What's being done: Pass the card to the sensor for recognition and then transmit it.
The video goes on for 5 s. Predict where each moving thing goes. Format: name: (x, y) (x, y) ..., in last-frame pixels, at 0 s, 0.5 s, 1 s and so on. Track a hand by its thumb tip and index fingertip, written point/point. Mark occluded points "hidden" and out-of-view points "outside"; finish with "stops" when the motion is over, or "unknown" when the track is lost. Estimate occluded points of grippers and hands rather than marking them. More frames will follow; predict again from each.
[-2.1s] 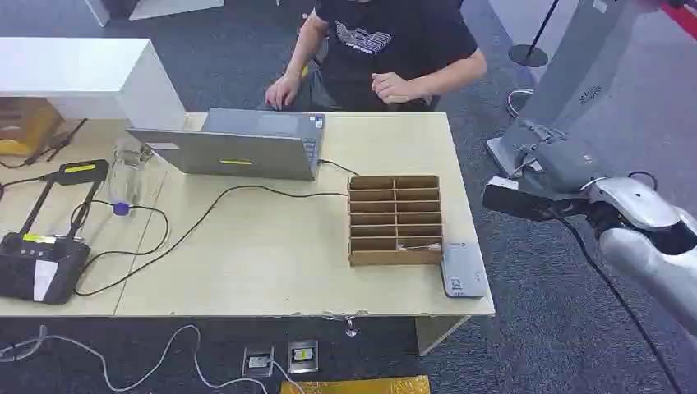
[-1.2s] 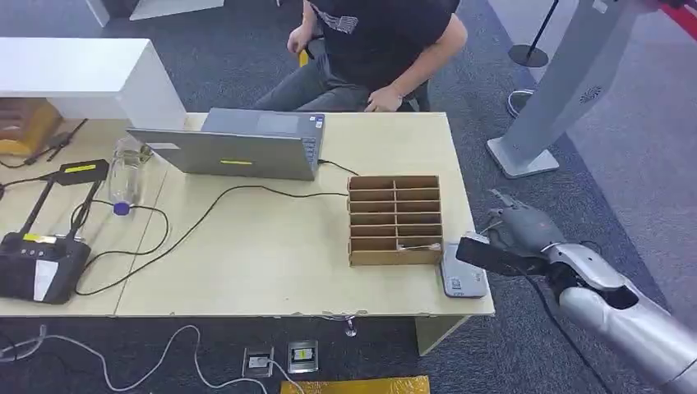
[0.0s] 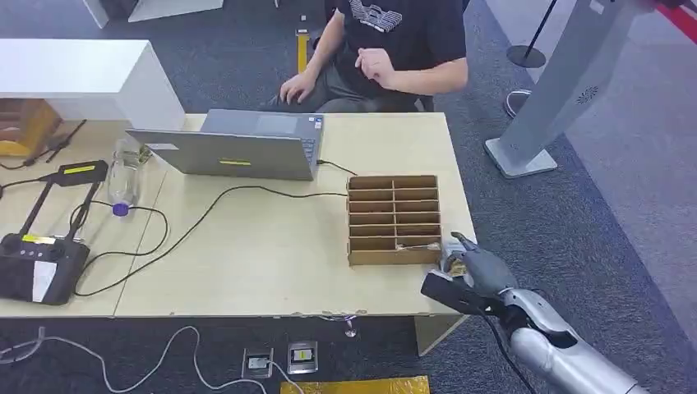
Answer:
tan printed card: (461, 268) (470, 266) (482, 256) (509, 173) (485, 157) (448, 146) (412, 136) (376, 125) (370, 139) stops
robot hand: (445, 270)/(446, 261) (457, 269)/(458, 260) (469, 254)/(468, 244) (493, 175)/(495, 168) (469, 164)/(470, 156) (456, 169)/(455, 145) (443, 173)/(440, 134) (430, 177)/(425, 123) (468, 186)/(468, 143) (474, 209)/(479, 155) (473, 235)/(482, 165)
human hand on the left: (301, 101)/(289, 103) (305, 113)/(294, 115) (316, 118)/(305, 121) (318, 118)/(307, 122) (319, 118)/(308, 122) (319, 118)/(308, 122) (319, 118)/(308, 122) (319, 118)/(308, 122) (308, 116)/(296, 119) (292, 109)/(279, 110) (273, 100)/(260, 100)
human hand on the right: (359, 51)/(356, 65) (368, 116)/(367, 128) (368, 120)/(367, 132) (391, 107)/(388, 120) (450, 119)/(456, 159) (427, 120)/(432, 149) (405, 121)/(408, 139) (382, 122)/(384, 128) (373, 135)/(378, 143) stops

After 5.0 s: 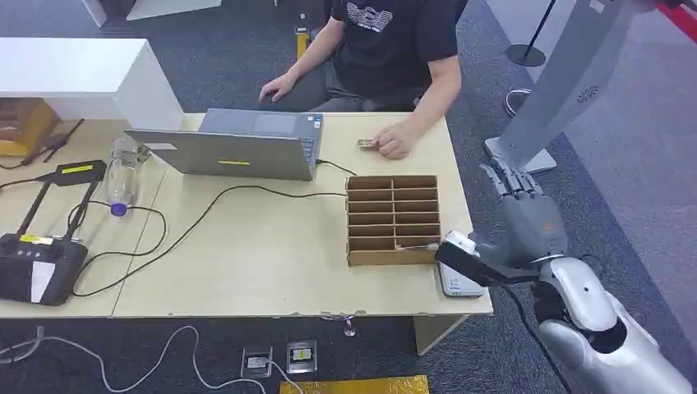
robot hand: (473, 235)/(482, 165) (435, 274)/(442, 211) (423, 274)/(429, 213) (411, 274)/(415, 214) (400, 274)/(402, 216) (401, 276)/(402, 218) (401, 274)/(402, 220) (404, 264)/(403, 229) (403, 263)/(401, 239) (403, 261)/(400, 249) (398, 270)/(399, 236)
human hand on the left: (273, 100)/(260, 100) (274, 99)/(262, 99) (278, 102)/(267, 103) (282, 106)/(271, 107) stops

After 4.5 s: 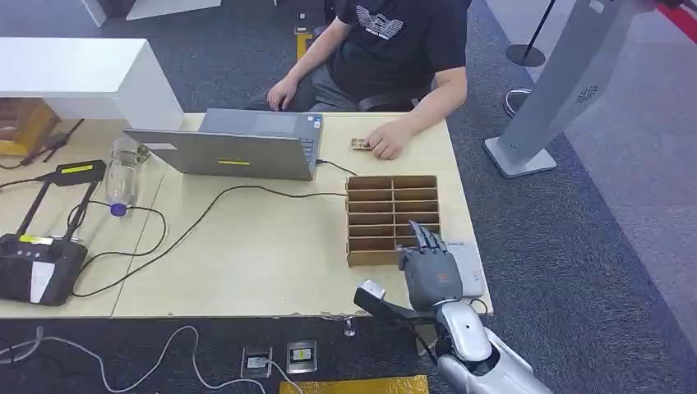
robot hand: (403, 261)/(400, 249) (398, 270)/(399, 236) (393, 279)/(399, 222) (396, 272)/(402, 217) (421, 262)/(427, 206) (436, 252)/(444, 191) (450, 242)/(462, 176) (434, 258)/(444, 194) (421, 266)/(430, 204) (409, 272)/(418, 212) (403, 272)/(411, 219)

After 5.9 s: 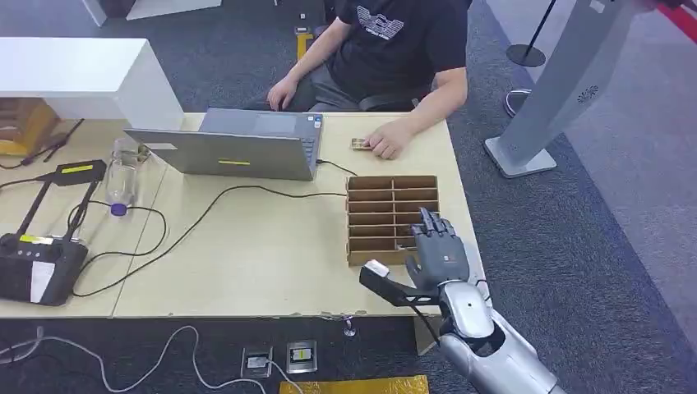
robot hand: (409, 257)/(414, 227) (414, 249)/(415, 239) (415, 250)/(416, 239) (413, 257)/(417, 237) (408, 266)/(415, 219) (405, 266)/(416, 206) (408, 268)/(420, 210) (408, 276)/(418, 219) (406, 280)/(414, 224) (407, 265)/(408, 245) (404, 258)/(403, 247)

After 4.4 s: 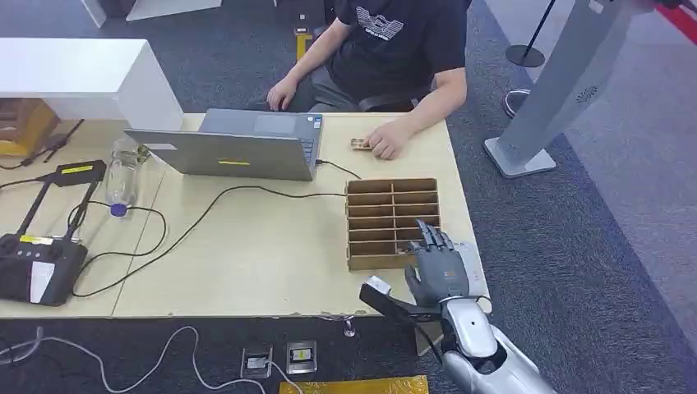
robot hand: (408, 268)/(409, 244) (404, 258)/(403, 247) (405, 259)/(403, 246) (411, 265)/(411, 237) (417, 271)/(419, 228) (423, 278)/(427, 219) (426, 268)/(430, 206) (414, 271)/(418, 208) (404, 275)/(407, 214) (404, 272)/(406, 215) (405, 269)/(405, 215)

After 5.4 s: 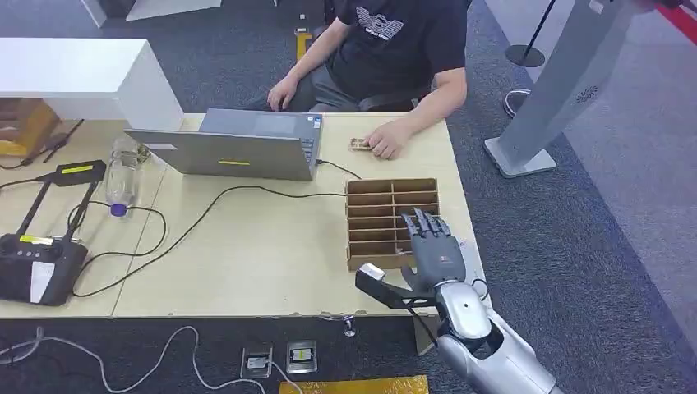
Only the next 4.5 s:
pale card: (418, 251) (418, 251) (418, 251) (418, 252) (418, 253) (418, 253) (419, 240) (420, 220) (424, 214) (429, 211)
robot hand: (405, 267)/(404, 216) (409, 251)/(409, 241) (411, 253)/(411, 242) (412, 253)/(412, 242) (412, 254)/(412, 243) (412, 253)/(412, 242) (415, 236)/(415, 225) (418, 209)/(418, 198) (423, 200)/(424, 189) (429, 197)/(431, 186)
human hand on the right: (365, 141)/(371, 150) (365, 141)/(371, 150) (366, 141)/(371, 150) (365, 141)/(371, 150) (365, 141)/(371, 150) (362, 141)/(369, 150) (364, 138)/(370, 147) (369, 133)/(373, 142) (414, 122)/(417, 146) (422, 157)/(430, 172)

